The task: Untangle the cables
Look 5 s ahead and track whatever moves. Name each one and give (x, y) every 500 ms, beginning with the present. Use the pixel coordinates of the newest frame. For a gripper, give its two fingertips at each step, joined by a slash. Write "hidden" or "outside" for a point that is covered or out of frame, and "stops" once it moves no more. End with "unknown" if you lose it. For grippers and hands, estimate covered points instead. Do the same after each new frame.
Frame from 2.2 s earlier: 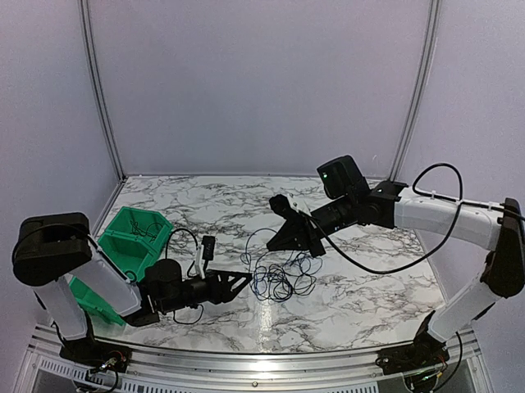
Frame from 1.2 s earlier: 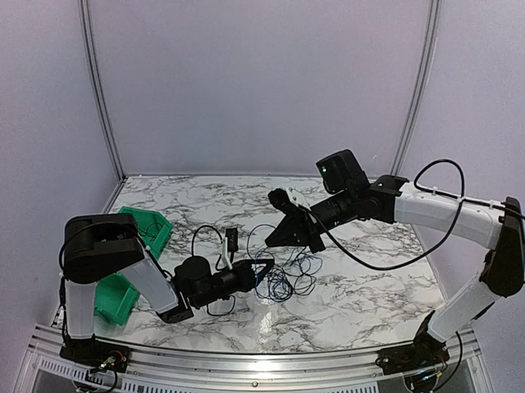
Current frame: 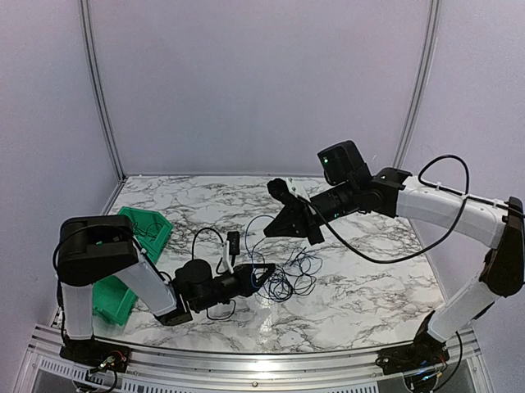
light blue cable: (258, 255) (259, 235) (268, 214) (269, 211) (222, 223) (152, 216) (136, 216) (125, 216) (117, 213) (108, 211) (101, 213)
robot's left gripper: (273, 268)/(275, 268) (273, 275)/(274, 275) (274, 276)/(275, 276) (263, 276)/(263, 276) (201, 207)/(201, 207) (112, 164)/(112, 163) (94, 176)/(94, 176) (89, 183)/(89, 183) (81, 195)/(81, 195) (80, 167)/(80, 167) (72, 161)/(72, 161)
robot's right gripper: (265, 234)/(265, 234) (267, 180)/(267, 180) (278, 155)/(278, 155) (287, 154)/(287, 154) (268, 227)/(268, 222) (267, 245)/(264, 221) (311, 251)/(314, 231) stops

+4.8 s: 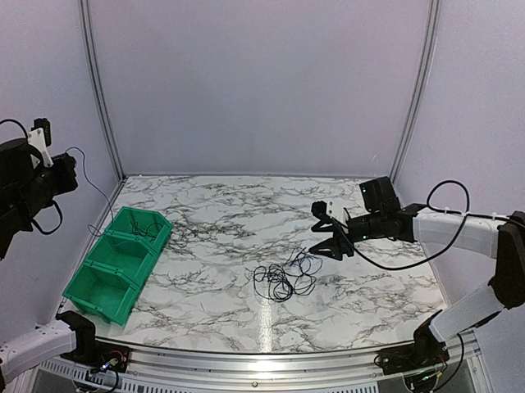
light blue cable: (100, 210) (103, 221) (108, 244) (113, 255) (118, 263) (117, 262) (114, 258) stops
robot's left gripper: (73, 160)/(73, 160) (71, 173)/(71, 173) (86, 202)/(86, 202) (104, 235)/(104, 235) (118, 254)/(118, 254) (118, 251)/(118, 251) (113, 251)/(124, 243) (97, 231)/(124, 215) (118, 177)/(148, 169) (173, 179)/(202, 184) (182, 189)/(210, 193)
robot's right gripper: (310, 250)/(313, 230) (310, 251)/(312, 231) (310, 253)/(312, 232) (311, 257)/(313, 237) (312, 258)/(313, 238) (312, 259)/(313, 239) (313, 260)/(314, 240) (313, 260)/(314, 240) (312, 240)/(315, 218) (316, 237)/(322, 218) (301, 239)/(305, 228)

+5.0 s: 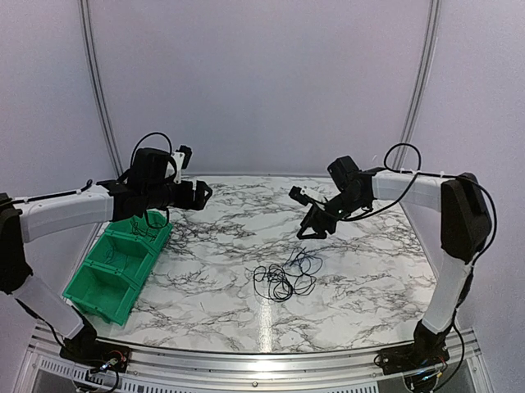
light blue cable: (300, 264) (300, 264) (299, 261) (294, 245) (292, 239) (292, 242) (280, 231) (265, 188) (225, 159) (199, 206) (192, 206)
thin black cable: (276, 281) (276, 281) (276, 281) (276, 281) (276, 279) (276, 279) (275, 279) (275, 277) (271, 274) (262, 278) (261, 278)
robot's left gripper: (182, 188)/(211, 192) (176, 185)/(201, 190) (191, 192)/(210, 197) (217, 203)/(236, 210) (266, 228)/(281, 233) (289, 223)/(289, 223) (275, 205)/(275, 205) (253, 131)/(253, 131) (178, 81)/(178, 81) (181, 171)/(181, 171) (160, 159)/(160, 159)
robot's right gripper: (299, 237)/(303, 226) (295, 252)/(298, 247) (294, 247)/(294, 247) (294, 219)/(294, 219) (296, 212)/(296, 212) (294, 213)/(294, 212) (317, 227)/(319, 216) (310, 238)/(312, 227) (308, 256)/(310, 245) (262, 251)/(264, 235) (251, 281)/(253, 273)

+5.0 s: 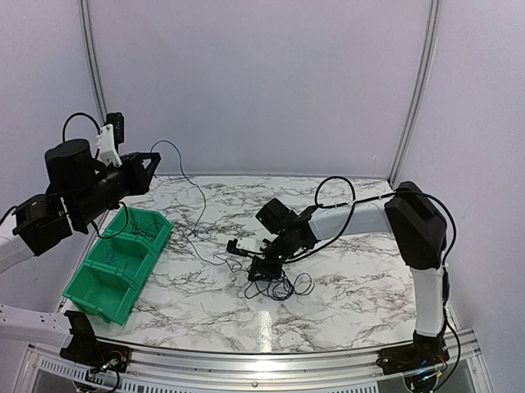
light blue cable: (192, 206) (113, 109) (85, 182) (135, 205) (118, 192) (114, 190) (111, 217) (114, 234) (116, 249) (117, 258) (118, 266)
thin black cable: (261, 278) (281, 272) (294, 261) stops
dark coiled cable: (284, 286) (299, 272) (313, 262) stops
robot's left gripper: (158, 156)/(158, 156) (61, 77)/(61, 77) (73, 125)/(73, 125) (89, 167)/(89, 167) (89, 135)/(89, 135) (80, 126)/(80, 126) (81, 159)/(81, 159) (84, 180)/(84, 180) (101, 217)/(102, 217) (103, 241)/(103, 241) (109, 266)/(109, 266)
robot's right gripper: (251, 279)/(253, 274) (283, 273)/(283, 272) (308, 233)/(314, 217) (318, 230)/(324, 214) (318, 232)/(324, 217) (318, 233)/(324, 217) (317, 235)/(323, 219) (317, 236)/(323, 220) (318, 236)/(323, 220) (318, 237)/(323, 221) (318, 241)/(323, 225)

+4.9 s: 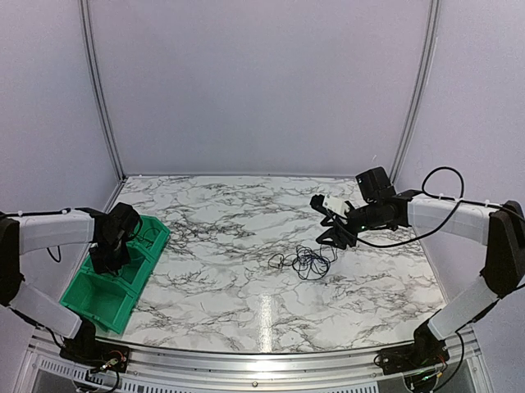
thin black cable: (294, 261) (294, 261) (294, 261) (294, 261) (294, 261) (294, 261) (294, 261) (294, 261) (291, 259) (285, 250) (286, 248)
dark coiled cable: (313, 262) (313, 262) (313, 262) (313, 262) (313, 262) (313, 262) (313, 262) (313, 262) (312, 262) (291, 267) (286, 270)
robot's left gripper: (110, 266)/(110, 266) (100, 255)/(115, 248) (103, 224)/(132, 210) (189, 165)/(208, 141) (215, 147)/(228, 118) (207, 183)/(236, 186) (156, 185)/(180, 184) (181, 198)/(203, 201) (198, 202)/(214, 206) (243, 207)/(258, 220) (275, 229)/(288, 235)
robot's right gripper: (318, 240)/(323, 224) (318, 242)/(323, 225) (318, 243)/(322, 226) (315, 237)/(320, 222) (314, 246)/(319, 231) (319, 228)/(326, 211) (315, 248)/(318, 234) (298, 264)/(300, 253) (298, 254)/(298, 254) (297, 220)/(297, 220) (296, 220)/(296, 220)

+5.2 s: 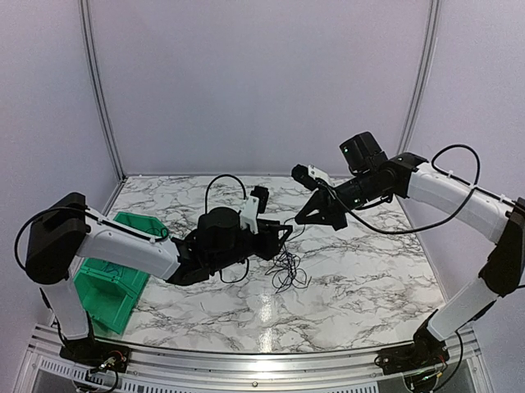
thin black cable: (286, 248) (303, 200) (305, 172) (299, 218) (295, 234) (291, 241) (263, 211) (189, 216) (111, 236) (92, 264) (93, 287)
dark coiled cable: (287, 270) (300, 253) (303, 264) stops
robot's left gripper: (279, 225)/(291, 229) (289, 245)/(294, 245) (278, 254)/(287, 254) (243, 233)/(258, 233) (252, 219)/(266, 229) (283, 229)/(289, 233) (264, 200)/(264, 200) (150, 192)/(151, 192) (96, 218)/(97, 218) (74, 246)/(74, 246) (84, 271)/(84, 271)
robot's right gripper: (296, 221)/(296, 221) (304, 156)/(304, 156) (312, 156)/(312, 156) (316, 194)/(316, 194) (303, 216)/(303, 216) (297, 223)/(297, 223) (302, 237)/(301, 222) (302, 238)/(302, 223) (301, 241)/(302, 227) (300, 247)/(301, 232) (300, 250)/(301, 235)

